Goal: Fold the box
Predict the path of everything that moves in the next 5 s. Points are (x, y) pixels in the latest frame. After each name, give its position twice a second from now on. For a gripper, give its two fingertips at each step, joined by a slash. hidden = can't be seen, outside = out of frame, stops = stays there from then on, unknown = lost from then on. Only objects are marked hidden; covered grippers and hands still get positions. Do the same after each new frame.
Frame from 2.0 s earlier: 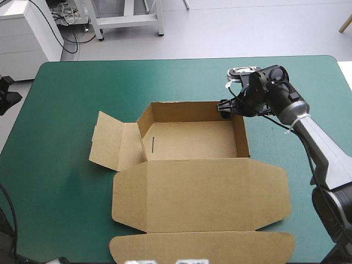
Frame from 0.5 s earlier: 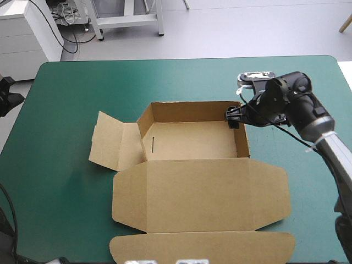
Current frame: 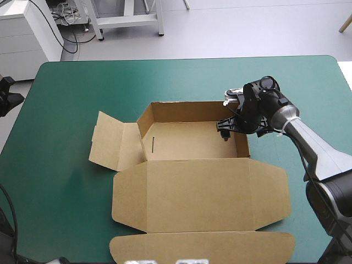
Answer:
brown cardboard box: (195, 183) (195, 181) (198, 137) (192, 134) (186, 130) (180, 127) (196, 127) (202, 128) (202, 133) stops
left gripper: (23, 97)/(24, 100) (23, 97)/(24, 100) (27, 97)/(27, 100) (50, 97)/(50, 100) (72, 98)/(73, 101) (95, 98)/(95, 101) (123, 84)/(123, 88) (140, 78)/(141, 83) (147, 86)/(148, 90) (160, 98)/(162, 101) (161, 90)/(164, 93)
right gripper: (226, 140)/(259, 136) (241, 138)/(246, 137) (257, 96)/(263, 96) (253, 93)/(259, 92) (250, 89)/(255, 89) (246, 86)/(251, 85) (248, 83)/(253, 82) (249, 83)/(254, 82) (247, 86)/(252, 86) (244, 89)/(249, 88) (244, 88)/(249, 88)

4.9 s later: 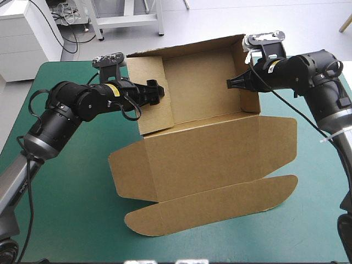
brown cardboard box: (201, 134) (204, 133) (207, 133) (209, 135) (203, 165) (200, 172) (201, 173) (202, 172) stops
left gripper: (160, 90)/(163, 93) (164, 91)/(167, 93) (163, 95)/(166, 97) (147, 99)/(152, 100) (153, 114)/(158, 115) (153, 121)/(157, 122) (152, 125)/(159, 126) (148, 121)/(166, 124) (134, 102)/(162, 106) (105, 63)/(135, 64) (59, 33)/(92, 34)
right gripper: (244, 89)/(249, 88) (246, 88)/(251, 88) (249, 89)/(254, 88) (254, 92)/(259, 91) (246, 115)/(251, 114) (241, 122)/(246, 122) (238, 125)/(247, 124) (230, 126)/(250, 123) (225, 118)/(256, 115) (234, 100)/(264, 97) (243, 90)/(273, 87)

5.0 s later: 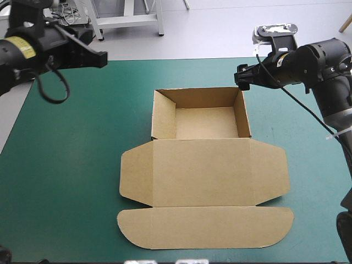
brown cardboard box: (204, 171) (204, 171) (204, 171) (211, 167) (263, 133) (305, 144) stops
left gripper: (55, 32)/(88, 33) (59, 113)/(65, 118) (54, 167)/(56, 172) (53, 178)/(54, 182) (53, 177)/(54, 182) (53, 177)/(55, 182) (54, 178)/(56, 183) (52, 178)/(54, 183) (51, 180)/(53, 185) (54, 194)/(57, 199) (70, 208)/(73, 212)
right gripper: (244, 90)/(273, 87) (235, 112)/(264, 108) (228, 125)/(259, 122) (250, 126)/(254, 125) (309, 97)/(314, 97) (351, 114)/(351, 116) (351, 109)/(351, 117) (336, 101)/(338, 104) (319, 100)/(324, 99) (303, 141)/(308, 140) (302, 170)/(307, 169)

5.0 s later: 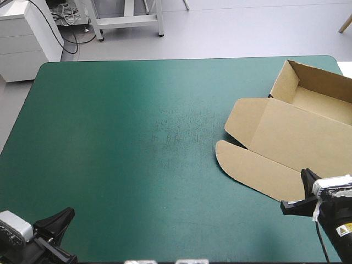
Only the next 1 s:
right gripper: (303, 172)/(307, 170) (300, 180)/(305, 179) (302, 189)/(307, 188)

